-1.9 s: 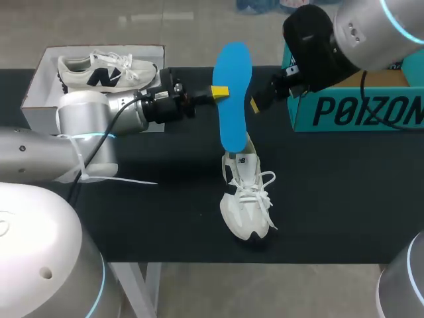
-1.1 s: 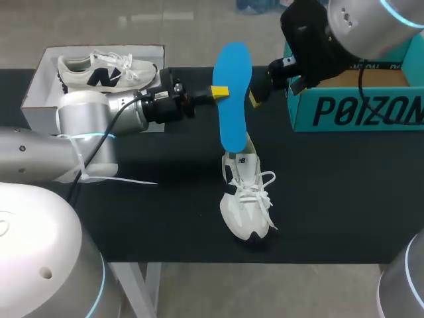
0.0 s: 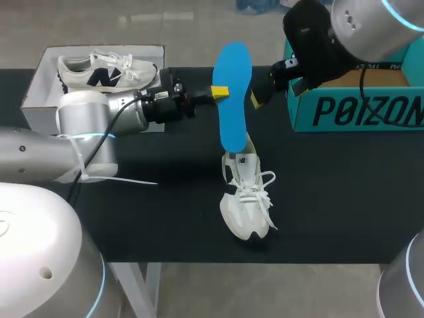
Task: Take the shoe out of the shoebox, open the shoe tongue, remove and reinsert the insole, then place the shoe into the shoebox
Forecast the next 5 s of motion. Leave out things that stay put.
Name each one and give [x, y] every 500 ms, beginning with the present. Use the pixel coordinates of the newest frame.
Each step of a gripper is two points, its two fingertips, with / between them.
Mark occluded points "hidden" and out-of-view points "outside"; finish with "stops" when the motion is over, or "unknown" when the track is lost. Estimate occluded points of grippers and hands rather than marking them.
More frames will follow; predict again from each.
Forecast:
robot's left gripper: [228, 92]/[228, 92] [228, 92]/[228, 92] [229, 89]/[229, 89] [223, 94]/[223, 94] [224, 97]/[224, 97] [224, 97]/[224, 98] [226, 103]/[226, 104] [220, 108]/[220, 110] [219, 95]/[218, 97] [219, 96]/[218, 97] [225, 95]/[224, 97]

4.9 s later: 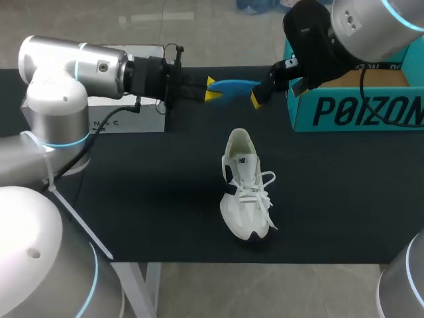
blue and black insole: [231, 91] [223, 113] [222, 125] [224, 130] [223, 136] [216, 136] [216, 121] [217, 114] stops
robot's left gripper: [223, 92]/[222, 94] [219, 108]/[218, 110] [217, 113]/[217, 115] [217, 113]/[216, 115] [220, 130]/[220, 131] [209, 134]/[209, 135] [210, 117]/[210, 118] [213, 112]/[212, 113] stops
robot's right gripper: [255, 103]/[291, 93] [255, 103]/[291, 93] [255, 103]/[291, 93] [255, 103]/[291, 93] [255, 103]/[291, 93] [255, 103]/[291, 93] [255, 103]/[291, 93] [255, 103]/[291, 93] [255, 103]/[291, 93] [265, 98]/[298, 94] [282, 106]/[301, 111]

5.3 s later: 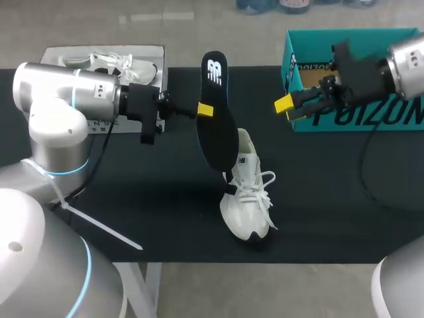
robot's left gripper: [212, 113]/[212, 113] [212, 113]/[212, 113] [212, 113]/[212, 113] [212, 113]/[212, 113] [212, 113]/[212, 113] [212, 113]/[212, 113] [212, 112]/[212, 113] [214, 114]/[211, 117] [196, 115]/[183, 135] [185, 122]/[173, 143] [175, 123]/[163, 145]
robot's right gripper: [276, 109]/[286, 116] [261, 108]/[265, 116] [249, 104]/[253, 111] [234, 113]/[238, 120] [227, 121]/[229, 126] [223, 122]/[224, 125] [221, 122]/[221, 122] [221, 123]/[221, 123] [227, 121]/[227, 121] stops

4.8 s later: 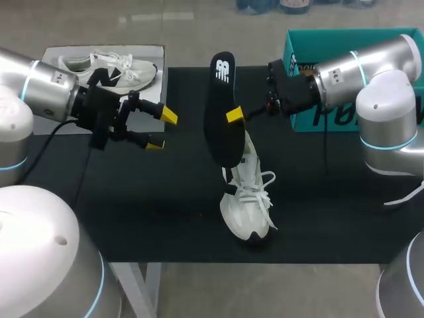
blue and black insole: [223, 111] [223, 111] [223, 111] [223, 111] [223, 111] [223, 111] [223, 111] [224, 110] [225, 108] [228, 106] [234, 106]
robot's left gripper: [175, 122]/[164, 144] [175, 123]/[163, 145] [175, 123]/[163, 145] [172, 119]/[160, 143] [169, 111]/[158, 145] [166, 109]/[149, 143] [162, 112]/[143, 145] stops
robot's right gripper: [227, 119]/[228, 119] [227, 119]/[228, 119] [227, 119]/[228, 119] [227, 119]/[228, 119] [227, 119]/[228, 119] [227, 119]/[228, 119] [227, 119]/[228, 119] [227, 119]/[228, 119] [227, 119]/[228, 119] [231, 110]/[231, 111] [240, 105]/[240, 105]

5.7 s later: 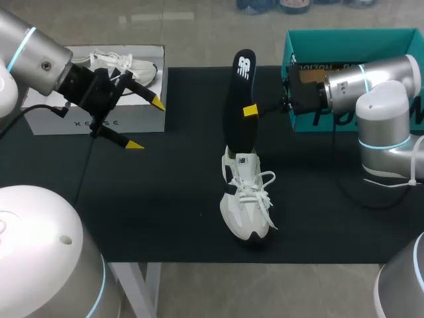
blue and black insole: [241, 105] [242, 120] [242, 130] [242, 139] [239, 145] [240, 148] [241, 148] [241, 154] [242, 161] stops
robot's right gripper: [244, 113]/[244, 113] [245, 129]/[245, 129] [245, 138]/[245, 138] [247, 147]/[247, 147] [243, 160]/[243, 160] [239, 150]/[243, 150] [241, 140]/[245, 140] [243, 145]/[243, 145] [242, 161]/[243, 161] [241, 154]/[243, 154] [242, 143]/[243, 143]

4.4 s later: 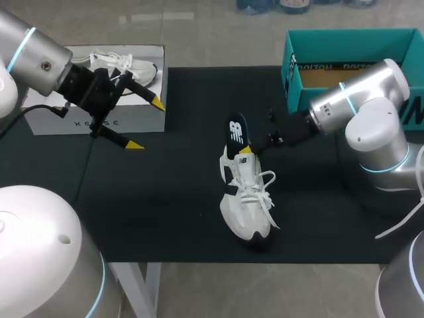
blue and black insole: [242, 163] [241, 163] [241, 165] [242, 178] [243, 178] [244, 180] [245, 185] stops
robot's right gripper: [241, 156]/[243, 156] [241, 145]/[243, 144] [242, 146]/[243, 146] [243, 163]/[244, 163] [240, 154]/[243, 154] [242, 146]/[243, 146] [243, 160]/[243, 160] [241, 157]/[245, 158] [236, 146]/[250, 145] [234, 137]/[254, 139] [229, 138]/[252, 139]

